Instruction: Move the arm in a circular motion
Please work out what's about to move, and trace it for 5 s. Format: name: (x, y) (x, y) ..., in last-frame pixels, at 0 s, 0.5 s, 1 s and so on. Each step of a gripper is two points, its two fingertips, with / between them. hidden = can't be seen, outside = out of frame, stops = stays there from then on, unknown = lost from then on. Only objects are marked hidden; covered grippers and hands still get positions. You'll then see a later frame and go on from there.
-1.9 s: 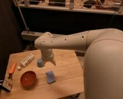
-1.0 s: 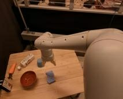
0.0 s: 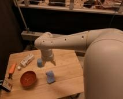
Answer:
robot's right gripper: (43, 65)/(55, 64) (45, 66)/(57, 65) (52, 69)/(64, 69) (69, 66)/(81, 70) (79, 55)/(91, 57) (72, 47)/(82, 46) (57, 45)/(67, 44) (45, 49)/(54, 46) (34, 56)/(43, 51) (29, 65)/(40, 60) (34, 71)/(45, 67)

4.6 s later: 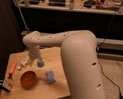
robot's right gripper: (29, 66)/(40, 61) (37, 73)/(48, 69) (49, 73)/(62, 72) (73, 65)/(86, 69) (78, 51)/(90, 53) (71, 43)/(82, 42) (58, 42)/(67, 41) (44, 46)/(52, 43) (30, 52)/(39, 47) (30, 66)/(40, 59) (36, 71)/(47, 66)

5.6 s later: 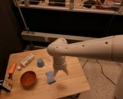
robot's right gripper: (55, 75)/(68, 73) (78, 67)/(92, 70) (81, 49)/(94, 51) (67, 42)/(77, 41) (52, 45)/(61, 42) (38, 50)/(46, 45) (28, 57)/(36, 50) (22, 67)/(29, 59) (24, 73)/(34, 63) (31, 76)/(43, 68) (41, 78)/(55, 74)

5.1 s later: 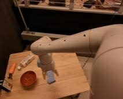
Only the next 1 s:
robot's right gripper: (43, 78)/(57, 74) (59, 73)/(72, 72) (67, 65)/(80, 65)

